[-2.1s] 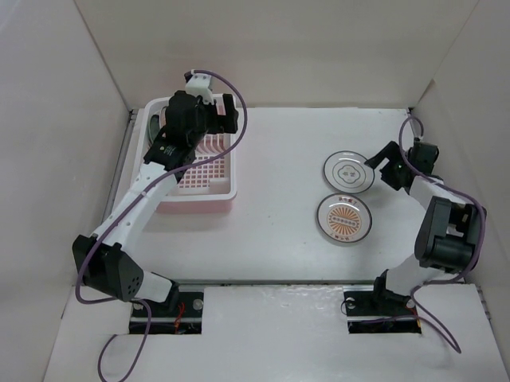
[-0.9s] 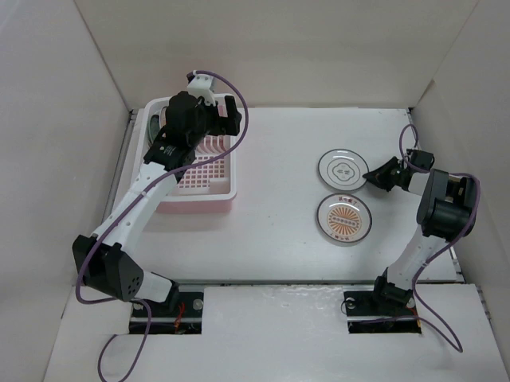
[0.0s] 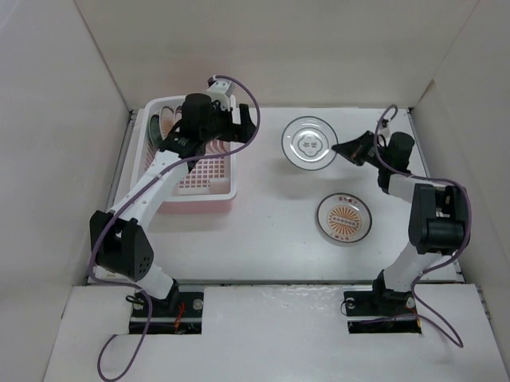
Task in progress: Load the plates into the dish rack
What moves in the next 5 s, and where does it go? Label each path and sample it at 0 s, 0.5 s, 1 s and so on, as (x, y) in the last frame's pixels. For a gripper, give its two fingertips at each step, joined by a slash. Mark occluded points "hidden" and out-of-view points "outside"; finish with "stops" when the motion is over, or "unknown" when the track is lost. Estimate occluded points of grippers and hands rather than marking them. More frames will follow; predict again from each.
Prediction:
white plate with dark rim: (310, 143) (289, 139) (277, 135) (256, 121) hidden hidden hidden hidden hidden (198, 131) (198, 131)
robot's left gripper: (231, 124)/(256, 129) (247, 136)/(267, 140) (263, 138)/(263, 138) (229, 119)/(229, 119) (188, 123)/(188, 123) (189, 135)/(189, 135) (193, 134)/(194, 134) (188, 137)/(196, 136) (186, 125)/(213, 123) (247, 121)/(275, 129) (300, 162)/(317, 172)
robot's right gripper: (333, 146)/(333, 146) (310, 137)/(310, 137) (303, 138)/(303, 138) (296, 137)/(302, 140) (297, 144)/(306, 149) (296, 147)/(306, 151) (296, 146)/(306, 150) (295, 146)/(305, 150) (301, 146)/(312, 149) (347, 143)/(368, 146) (395, 156)/(423, 148)

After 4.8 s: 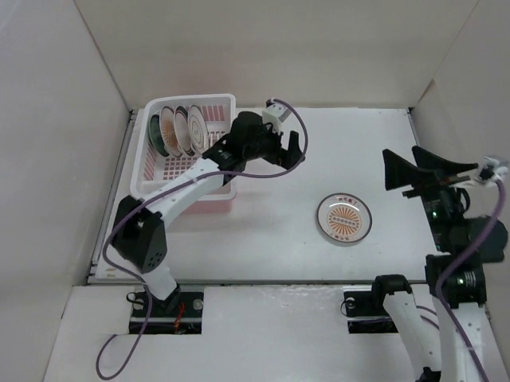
plate with orange sunburst pattern: (344, 218) (344, 218) (344, 218) (344, 218) (345, 219) (347, 221) (348, 225) (344, 214) (313, 139) (221, 93) hidden
robot's left gripper: (283, 147)/(304, 158) (313, 175)/(327, 182) (320, 190)/(335, 195) (320, 198)/(333, 201) (325, 204)/(336, 207) (326, 207)/(331, 209) (328, 211)/(328, 211) (331, 203)/(331, 203) (291, 122)/(291, 122) (201, 86)/(201, 86) (190, 104)/(190, 104)
robot's right gripper: (388, 147)/(414, 144) (385, 169)/(412, 155) (389, 174)/(416, 157) (395, 177)/(422, 161) (395, 177)/(422, 161) (397, 180)/(424, 163) (397, 180)/(424, 163) (398, 180)/(425, 163) (399, 179)/(426, 163) (391, 176)/(416, 161) (383, 170)/(408, 156)

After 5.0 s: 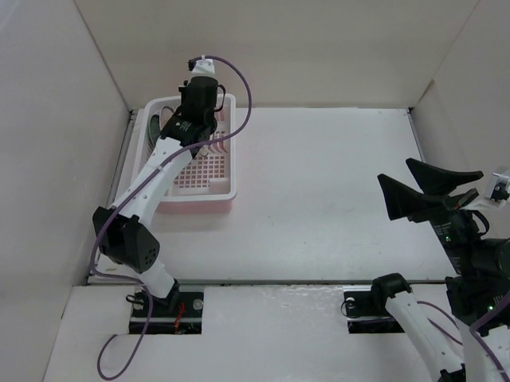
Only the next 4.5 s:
robot's left gripper: (190, 104)/(190, 104) (197, 108)/(197, 108) (199, 112)/(199, 112) (204, 119)/(204, 119) (201, 125)/(206, 125) (200, 127)/(211, 129) (201, 122)/(228, 127) (165, 120)/(201, 112) (143, 167)/(176, 160) (149, 169)/(182, 164)
robot's right gripper: (384, 170)/(409, 156) (378, 168)/(403, 154) (376, 167)/(400, 153) (375, 167)/(400, 153) (374, 169)/(398, 154) (374, 169)/(398, 154) (370, 166)/(395, 152) (348, 148)/(375, 143) (364, 157)/(393, 153) (361, 157)/(391, 154)

